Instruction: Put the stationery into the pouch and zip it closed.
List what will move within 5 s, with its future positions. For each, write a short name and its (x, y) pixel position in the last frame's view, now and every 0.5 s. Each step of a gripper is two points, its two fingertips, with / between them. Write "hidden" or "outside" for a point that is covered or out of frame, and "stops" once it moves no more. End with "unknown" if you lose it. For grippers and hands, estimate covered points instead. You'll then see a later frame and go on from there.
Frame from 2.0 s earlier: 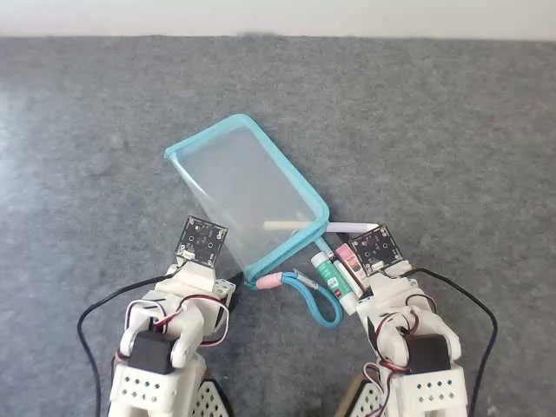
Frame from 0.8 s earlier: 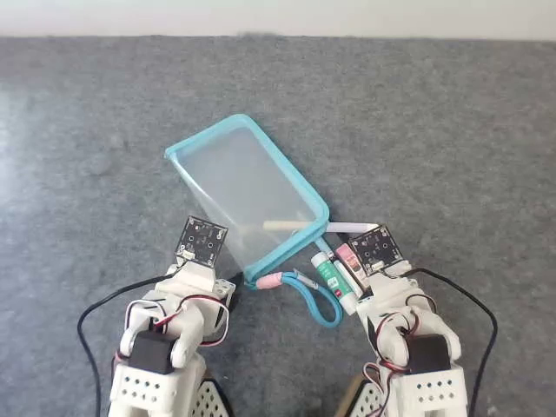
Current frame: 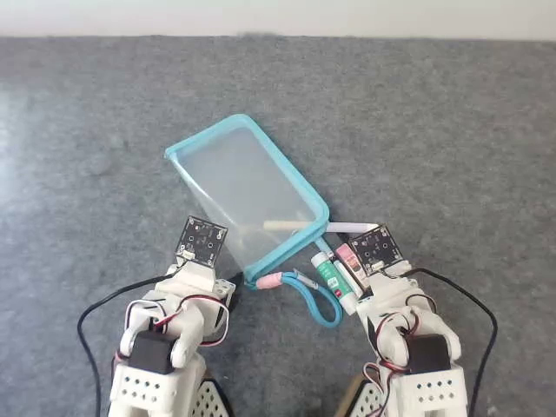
left gripper: (231, 273)/(241, 274) (231, 273)/(241, 274) (231, 273)/(241, 274) (231, 273)/(241, 274) (231, 273)/(241, 274) (231, 273)/(241, 274) (231, 273)/(241, 274) (231, 273)/(241, 274) (231, 273)/(241, 274) (188, 265)/(198, 265) (140, 260)/(149, 258)
right gripper: (363, 285)/(370, 281) (363, 285)/(370, 281) (362, 285)/(369, 281) (358, 282)/(365, 278) (342, 277)/(349, 272) (312, 278)/(319, 273) (282, 279)/(289, 273) (264, 279)/(271, 273) (264, 279)/(271, 273) (268, 288)/(278, 275) (270, 293)/(281, 270)

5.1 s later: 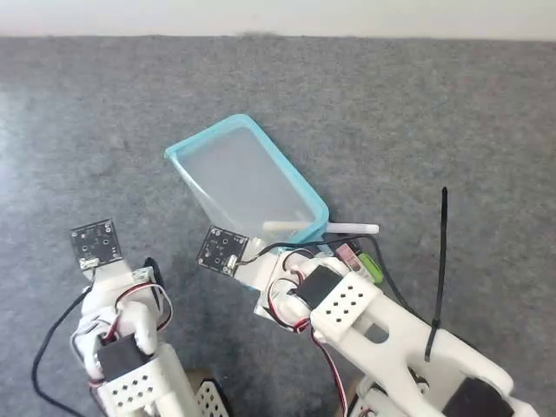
translucent mesh pouch with blue trim: (248, 194) (248, 194) (246, 193) (245, 192) (245, 188) (246, 175) (244, 162) (246, 170) (252, 186) (248, 178) (248, 176)
left gripper: (140, 260)/(149, 258) (140, 260)/(149, 258) (139, 260)/(149, 258) (143, 258)/(153, 257) (127, 257)/(136, 253) (132, 256)/(142, 254) (140, 238)/(169, 242) (147, 202)/(214, 216) (170, 196)/(247, 216) (192, 207)/(257, 231) (196, 201)/(259, 223)
right gripper: (271, 294)/(281, 268) (270, 294)/(277, 270) (265, 286)/(271, 273) (262, 279)/(267, 269) (261, 262)/(268, 252) (265, 232)/(273, 222) (264, 206)/(274, 196) (263, 201)/(274, 192) (266, 208)/(277, 198) (263, 204)/(275, 194) (260, 206)/(271, 196)

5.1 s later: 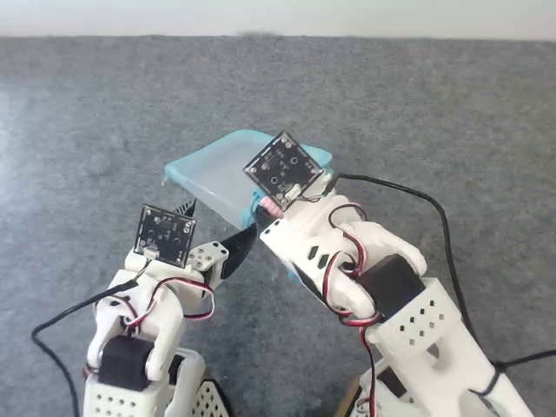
translucent mesh pouch with blue trim: (248, 175) (245, 175) (239, 171) (237, 168) (242, 168) (247, 169) (264, 171) (281, 173) (272, 175) (264, 177) (258, 177)
left gripper: (196, 199)/(260, 222) (196, 197)/(258, 216) (196, 196)/(240, 208) (196, 196)/(227, 203) (198, 196)/(223, 203) (199, 197)/(219, 203) (192, 197)/(219, 203) (185, 196)/(219, 202) (186, 199)/(234, 208) (186, 199)/(236, 210) (184, 196)/(219, 205)
right gripper: (259, 207)/(270, 197) (258, 210)/(269, 201) (269, 210)/(280, 200) (284, 209)/(295, 199) (306, 208)/(317, 198) (328, 207)/(339, 197) (333, 210)/(343, 201) (337, 214)/(347, 204) (320, 215)/(330, 205) (309, 216)/(319, 206) (307, 217)/(318, 206)

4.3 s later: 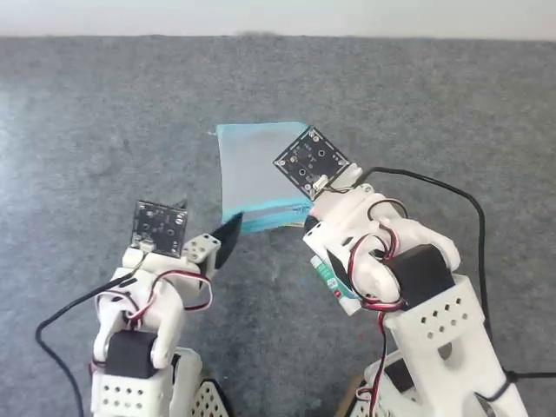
translucent mesh pouch with blue trim: (267, 176) (260, 177) (254, 178) (248, 178) (241, 176) (233, 177) (209, 173) (200, 171) stops
left gripper: (187, 200)/(242, 212) (185, 197)/(226, 207) (183, 194)/(209, 203) (181, 191)/(193, 198) (175, 189)/(187, 196) (168, 189)/(181, 197) (144, 189)/(157, 195) (134, 189)/(148, 193) stops
right gripper: (309, 216)/(320, 206) (308, 217)/(318, 206) (306, 217)/(317, 206) (305, 217)/(315, 207) (313, 209)/(323, 199) (308, 224)/(318, 211) (321, 231)/(338, 214) (336, 237)/(354, 221) (338, 240)/(355, 221) (339, 241)/(355, 218) (347, 239)/(362, 215)

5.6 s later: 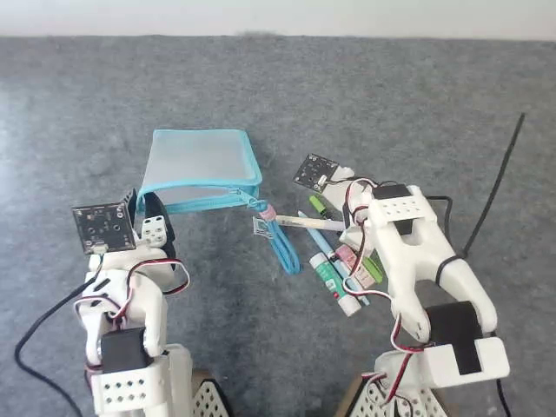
translucent mesh pouch with blue trim: (200, 171) (200, 171) (204, 171) (208, 170) (213, 168) (218, 164) (217, 161) (218, 165) (220, 179) stops
white and lilac pen: (322, 225) (327, 214) (304, 227) (281, 241) (269, 238) (261, 222) (242, 191) (221, 171) (197, 166) (189, 169) (189, 169)
left gripper: (135, 189)/(149, 193) (135, 189)/(149, 193) (140, 189)/(153, 194) (145, 189)/(158, 194) (158, 190)/(171, 196) (172, 190)/(185, 197) (173, 191)/(185, 195) (174, 191)/(185, 192) (175, 191)/(185, 191) (152, 197)/(172, 193) (127, 203)/(149, 202)
right gripper: (349, 235)/(361, 218) (349, 234)/(357, 224) (335, 251)/(342, 241) (320, 269)/(327, 258) (304, 266)/(312, 255) (286, 245)/(294, 234) (261, 209)/(269, 199) (246, 185)/(258, 174) (248, 180)/(268, 162) (329, 203)/(349, 193) (317, 228)/(334, 214)

